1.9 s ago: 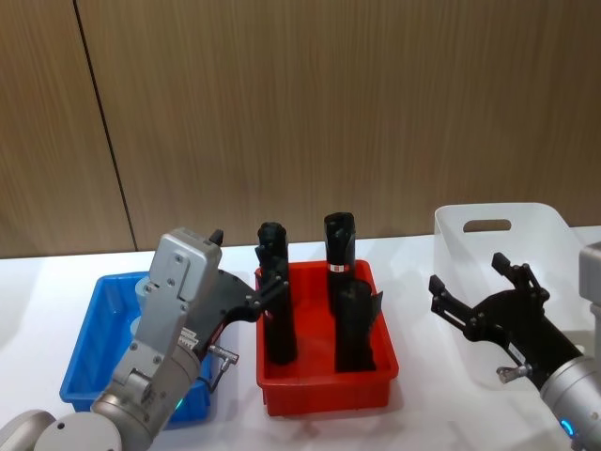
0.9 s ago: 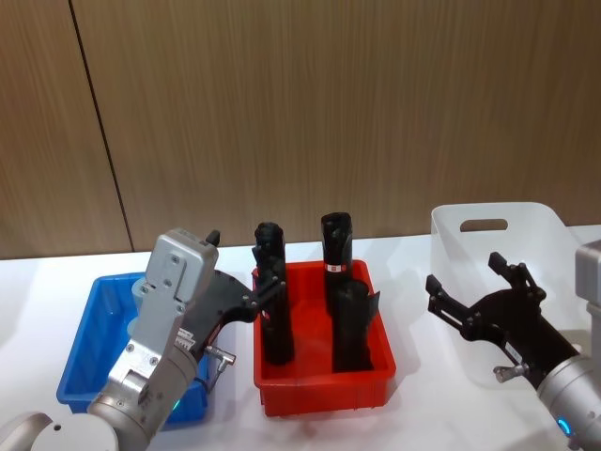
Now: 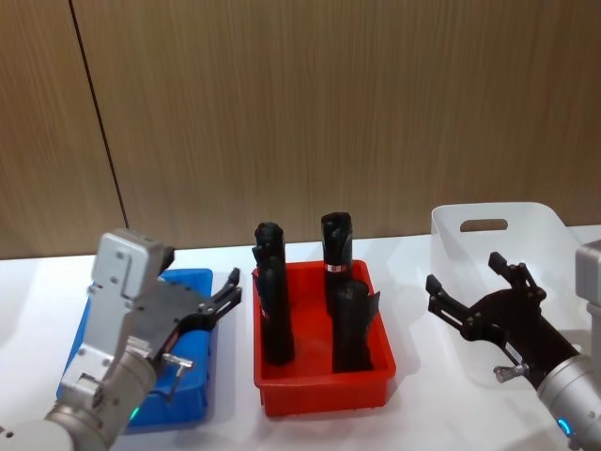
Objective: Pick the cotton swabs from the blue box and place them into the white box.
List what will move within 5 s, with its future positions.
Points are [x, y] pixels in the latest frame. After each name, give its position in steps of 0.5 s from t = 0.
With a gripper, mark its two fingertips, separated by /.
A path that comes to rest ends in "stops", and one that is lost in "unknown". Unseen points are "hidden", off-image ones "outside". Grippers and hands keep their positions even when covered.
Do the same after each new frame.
cotton swab jar with blue lid: hidden [152, 347] [152, 347] [152, 347] [152, 347] [152, 347] [152, 347] [153, 347] [153, 344] [145, 326] [150, 300]
robot's left gripper: [173, 257]/[235, 278] [129, 283]/[190, 295] [111, 305]/[171, 311] [119, 319]/[175, 323] [117, 330]/[171, 330] [114, 333]/[167, 332] [117, 337]/[168, 336] [127, 334]/[176, 335] [139, 333]/[172, 335] [130, 318]/[165, 321] [132, 282]/[167, 292]

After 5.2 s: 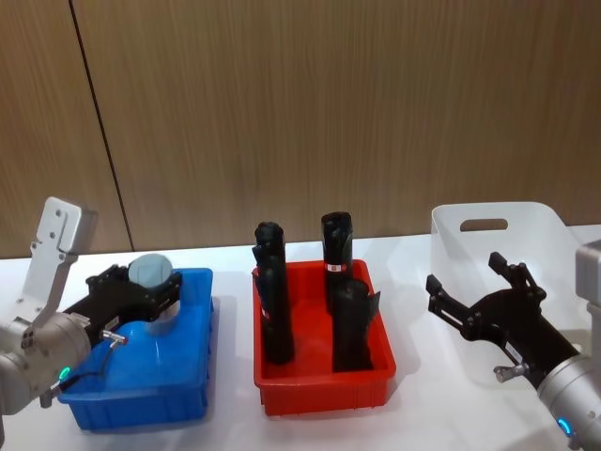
cotton swab jar with blue lid: [155, 288] [187, 280] [228, 288] [256, 311] [266, 328] [269, 338] [272, 346] stops
robot's left gripper: [141, 272]/[176, 283] [176, 260]/[208, 279] [215, 264]/[241, 289] [253, 283]/[272, 316] [270, 306]/[283, 345] [273, 314]/[284, 355] stops
robot's right gripper: [432, 278]/[492, 256] [432, 277]/[492, 256] [432, 278]/[492, 256] [432, 277]/[492, 256] [432, 278]/[492, 256] [428, 280]/[488, 256] [402, 299]/[456, 265] [369, 330]/[414, 285] [329, 367]/[366, 311] [301, 388]/[334, 329] [282, 392]/[316, 333]

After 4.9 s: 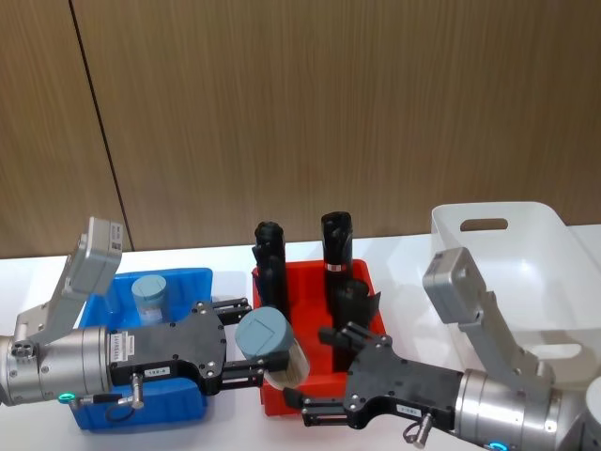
cotton swab jar with blue lid: [271, 347] [271, 347] [271, 348] [270, 348] [269, 348] [283, 342] [297, 335] [371, 294] [446, 252] [473, 277] [493, 301]
robot's right gripper: [286, 392]/[319, 333] [267, 392]/[301, 332] [249, 387]/[284, 327] [242, 383]/[277, 325] [245, 374]/[268, 335] [246, 376]/[269, 337] [272, 359]/[296, 322] [345, 313]/[371, 284] [417, 265]/[446, 242] [462, 247]/[492, 229] [470, 256]/[511, 233]

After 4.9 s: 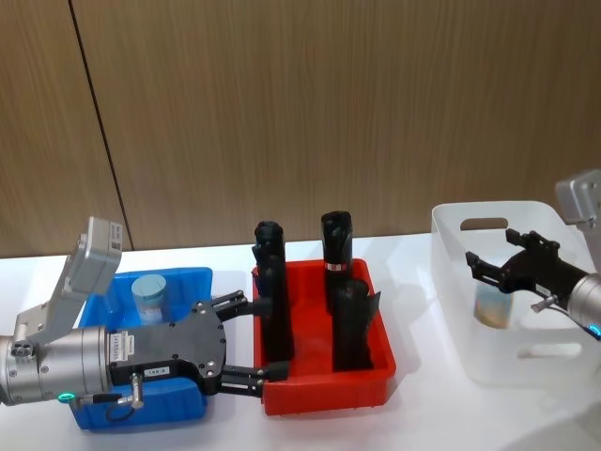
cotton swab jar with blue lid: [494, 298] [491, 315] [488, 332] [487, 338] hidden hidden hidden hidden hidden hidden hidden
robot's left gripper: [270, 309]/[286, 371] [270, 309]/[286, 371] [272, 304]/[292, 363] [274, 290]/[305, 344] [270, 277]/[309, 325] [261, 265]/[307, 309] [248, 254]/[300, 292] [230, 245]/[288, 276] [217, 240]/[278, 268] stops
robot's right gripper: [470, 253]/[507, 232] [472, 259]/[517, 234] [465, 262]/[511, 237] [447, 270]/[497, 244] [435, 275]/[490, 251] [432, 277]/[491, 255] [432, 277]/[492, 255] [432, 277]/[492, 256] [432, 278]/[492, 256] [430, 279]/[490, 256] [408, 295]/[463, 267]

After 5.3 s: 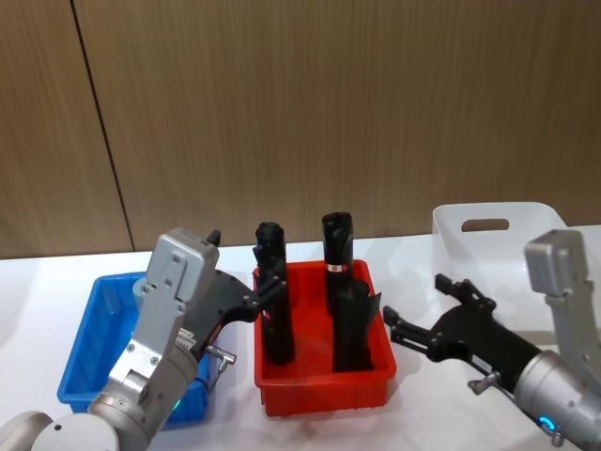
black garbage bag roll: [354, 328] [354, 328] [354, 328] [354, 328] [354, 322] [355, 306] [356, 291] [379, 249] [425, 201] [481, 187] [514, 205]
robot's right gripper: [387, 309]/[437, 278] [360, 318]/[405, 285] [345, 321]/[386, 289] [332, 321]/[372, 289] [327, 315]/[365, 287] [333, 306]/[355, 289] [334, 283]/[354, 268] [354, 226]/[376, 212] [407, 174]/[432, 160] [466, 159]/[491, 147] [498, 174]/[524, 163]

